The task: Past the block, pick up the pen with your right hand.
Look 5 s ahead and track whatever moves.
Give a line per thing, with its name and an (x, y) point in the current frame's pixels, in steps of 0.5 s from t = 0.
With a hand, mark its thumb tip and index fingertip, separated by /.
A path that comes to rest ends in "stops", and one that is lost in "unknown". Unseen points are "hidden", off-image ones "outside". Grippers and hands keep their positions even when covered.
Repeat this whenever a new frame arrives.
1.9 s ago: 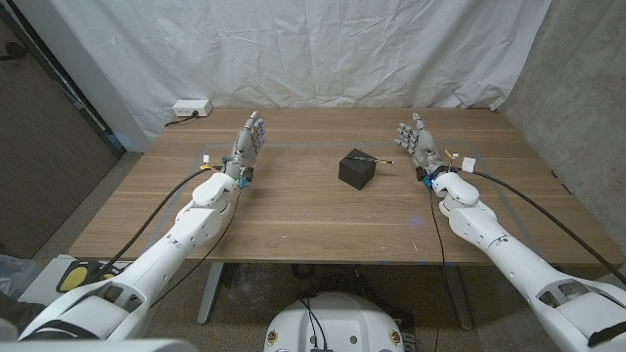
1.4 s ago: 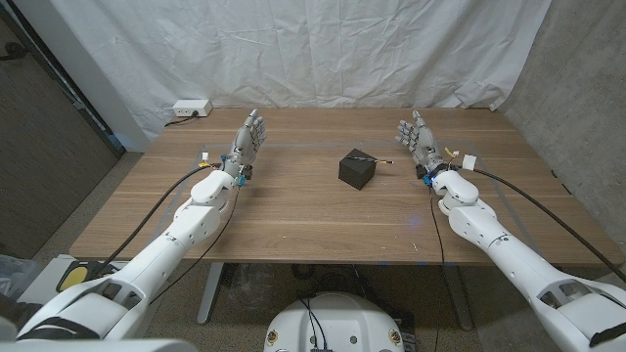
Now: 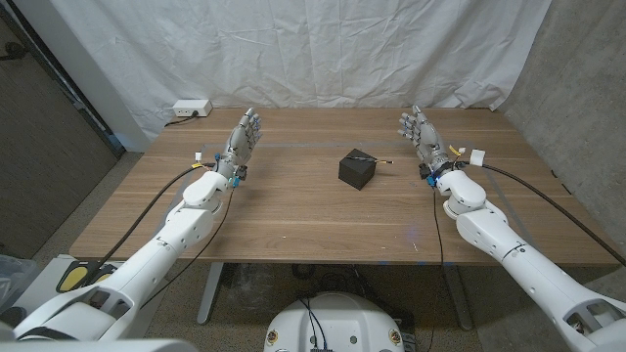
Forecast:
right robot hand: (415, 107)/(404, 114) (415, 107)/(404, 114) (413, 108)/(405, 112) (409, 110)/(405, 111) (405, 113)/(404, 111) (401, 113)/(402, 111) (398, 116)/(400, 113) (396, 119)/(400, 113) (395, 121)/(400, 114) stops

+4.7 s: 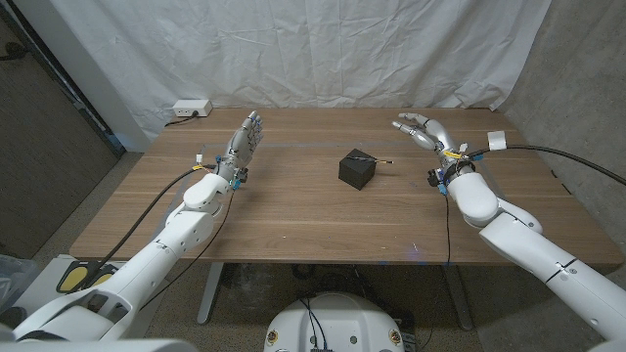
right robot hand: (393, 123)/(399, 115) (390, 124)/(397, 114) (387, 127)/(394, 116) (387, 130)/(393, 118) (387, 132)/(394, 120) (387, 135)/(394, 121) (387, 136)/(393, 122) (383, 139)/(390, 124) (382, 141)/(388, 125) stops

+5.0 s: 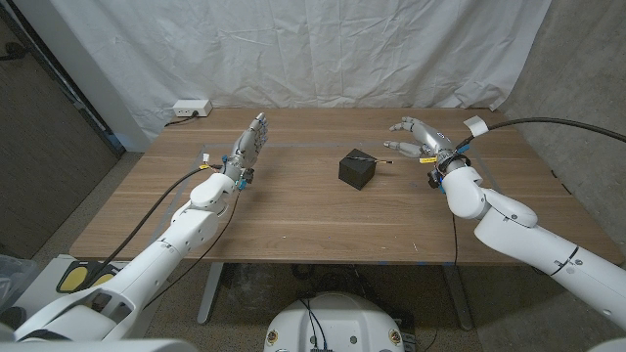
right robot hand: (384, 144)/(390, 129) (384, 148)/(390, 133) (383, 151)/(388, 135) (379, 154)/(383, 138) (377, 157)/(381, 141) (377, 159)/(380, 142) (378, 162)/(382, 145) (378, 164)/(382, 147) (379, 166)/(382, 150) stops

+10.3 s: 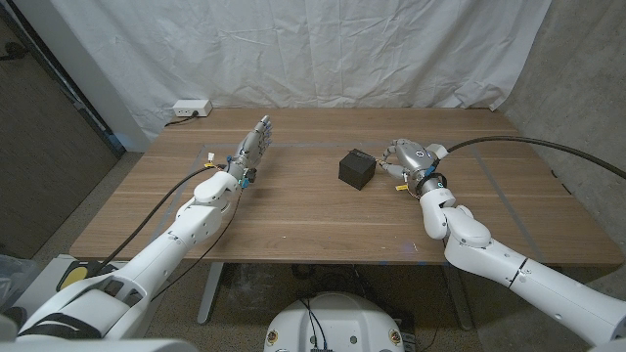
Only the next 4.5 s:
thin dark pen: (370, 158) (370, 157) (370, 156) (369, 155) (369, 153) (369, 151) (369, 147) (370, 140) (371, 133) (373, 129)
right robot hand: (380, 164)/(382, 160) (380, 165)/(381, 160) (379, 164)/(380, 160) (379, 162)/(380, 158) (379, 160)/(380, 157) (379, 159)/(380, 155) (380, 154)/(381, 151) (382, 148)/(383, 145) (384, 141)/(385, 137) (385, 138)/(386, 134)

